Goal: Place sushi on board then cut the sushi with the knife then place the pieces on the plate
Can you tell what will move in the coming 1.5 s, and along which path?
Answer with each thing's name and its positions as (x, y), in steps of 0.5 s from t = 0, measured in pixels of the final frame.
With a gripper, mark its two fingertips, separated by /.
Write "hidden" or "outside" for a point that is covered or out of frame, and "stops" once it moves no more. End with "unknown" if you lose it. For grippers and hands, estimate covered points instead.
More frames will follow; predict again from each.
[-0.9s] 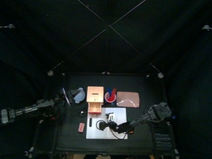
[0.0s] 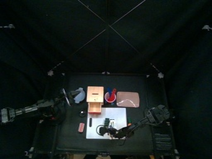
right gripper: (108, 130)/(109, 122) (113, 126)/(116, 117) (114, 106)/(117, 97) (114, 93)/(117, 85)

